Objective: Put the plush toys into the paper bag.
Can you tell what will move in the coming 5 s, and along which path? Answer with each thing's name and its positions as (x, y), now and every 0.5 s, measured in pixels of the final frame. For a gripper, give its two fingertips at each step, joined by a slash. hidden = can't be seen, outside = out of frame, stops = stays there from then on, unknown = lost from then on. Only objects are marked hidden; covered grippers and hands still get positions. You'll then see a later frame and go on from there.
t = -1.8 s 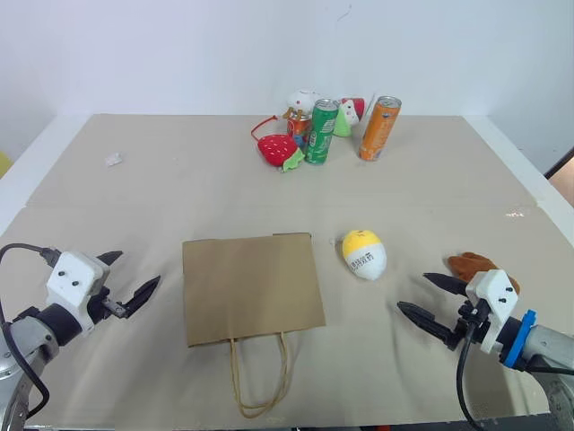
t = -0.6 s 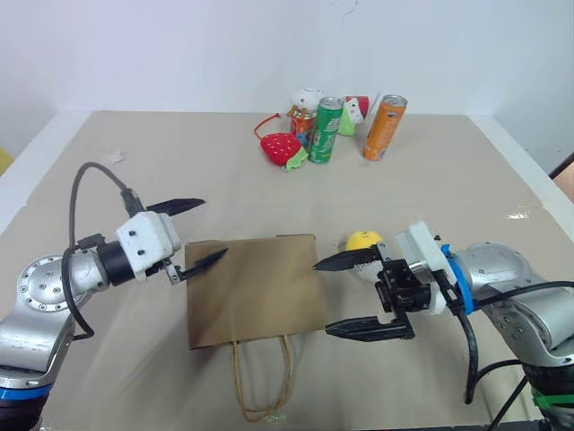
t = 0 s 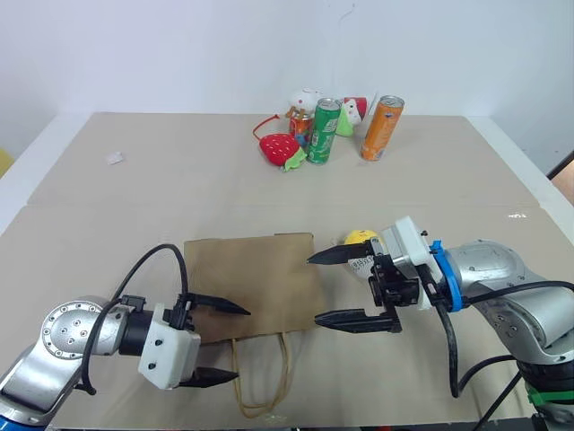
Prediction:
brown paper bag: (253, 289) (254, 288) (256, 262) (253, 229) (256, 221) (260, 219) (263, 224) (264, 219) stops
left gripper: (251, 313)/(239, 374) (267, 317)/(251, 373) (270, 314)/(269, 321) (266, 241)/(268, 246) (265, 215)/(266, 219) (271, 198)/(272, 201) (265, 177)/(266, 181) (287, 163)/(289, 166) (279, 167)/(281, 171) (270, 172)/(272, 175) (267, 177)/(269, 180)
right gripper: (307, 260)/(314, 319) (309, 258)/(312, 314) (310, 256)/(312, 312) (324, 242)/(316, 286) (296, 240)/(286, 254) (264, 233)/(259, 239) (269, 243)/(265, 247) (269, 242)/(265, 246) (271, 236)/(267, 239) (273, 229)/(269, 233) (316, 208)/(303, 227)

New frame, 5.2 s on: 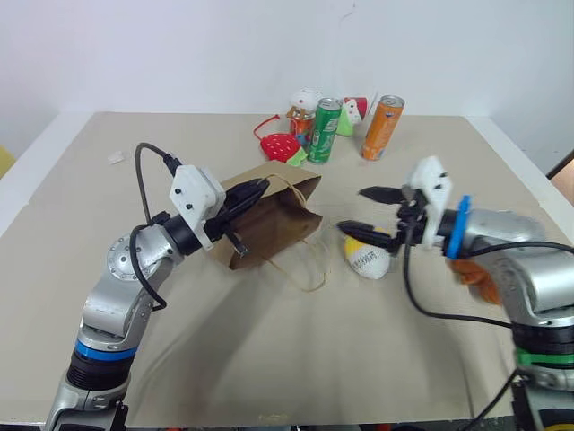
yellow and white egg plush: (364, 254) (362, 254) (348, 207) (280, 221) (263, 220) (270, 209) (264, 215) stops
brown drumstick plush: (485, 277) hidden (485, 277) (485, 277) (485, 277) (485, 277) (483, 277) (461, 267) (299, 238) hidden (274, 217)
right gripper: (358, 191)/(336, 224) (372, 240)/(352, 260) (348, 202)/(341, 209) (280, 218)/(273, 223) (271, 199)/(252, 226) (428, 200)/(400, 224) (460, 256)/(444, 276) (448, 251)/(439, 257) (289, 226)/(283, 233) (265, 208)/(259, 216) (276, 196)/(261, 227)

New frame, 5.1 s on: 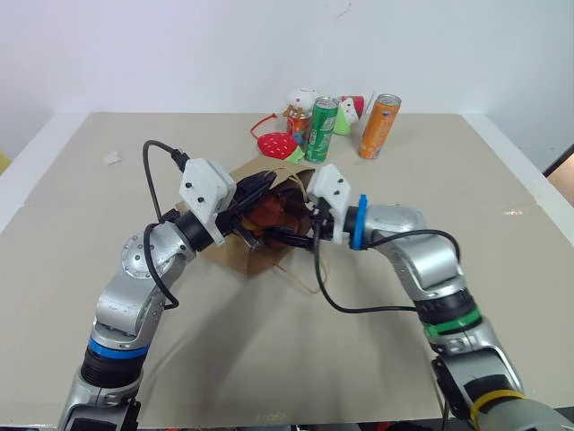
brown paper bag: (256, 215) (254, 216) (256, 215) (276, 210) (305, 215) (297, 213) stops
yellow and white egg plush: (262, 215) (262, 215) (264, 214) (283, 214) (323, 216) (311, 210) (310, 208) (308, 207) (308, 206) hidden hidden
brown drumstick plush: (274, 217) (273, 221) (272, 219) (287, 211) (304, 226) (298, 226) (300, 224) (298, 222) (296, 220) hidden hidden
left gripper: (274, 171)/(276, 175) (275, 171)/(277, 175) (275, 171)/(277, 174) (275, 166)/(278, 170) (275, 158)/(278, 162) (274, 160)/(279, 165) (263, 159)/(281, 176) (245, 170)/(276, 204) (247, 193)/(278, 228) (252, 198)/(283, 232) (256, 196)/(287, 227)
right gripper: (280, 194)/(263, 231) (326, 255)/(308, 281) (316, 253)/(313, 258) (347, 215)/(345, 219) (383, 195)/(382, 200) (364, 187)/(359, 195) (397, 175)/(381, 193) (393, 206)/(380, 219) (314, 231)/(312, 235) (291, 232)/(289, 236) (286, 233)/(284, 237)

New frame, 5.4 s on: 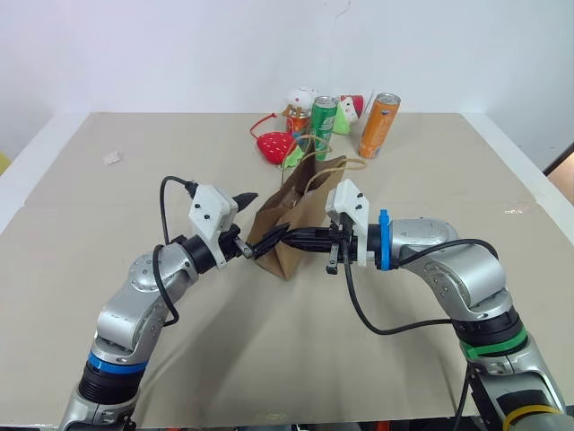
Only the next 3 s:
brown paper bag: (296, 214) (297, 215) (298, 217) (296, 236) (302, 272) (307, 291) (301, 288)
left gripper: (258, 194)/(290, 224) (264, 202)/(284, 221) (271, 212)/(276, 218) (260, 219)/(260, 224) (259, 242)/(260, 247) (256, 236)/(259, 255) (235, 191)/(242, 238)
right gripper: (282, 234)/(280, 238) (291, 227)/(288, 234) (302, 218)/(298, 230) (368, 180)/(365, 219) (389, 184)/(391, 230) (388, 190)/(392, 236) (389, 187)/(390, 230)

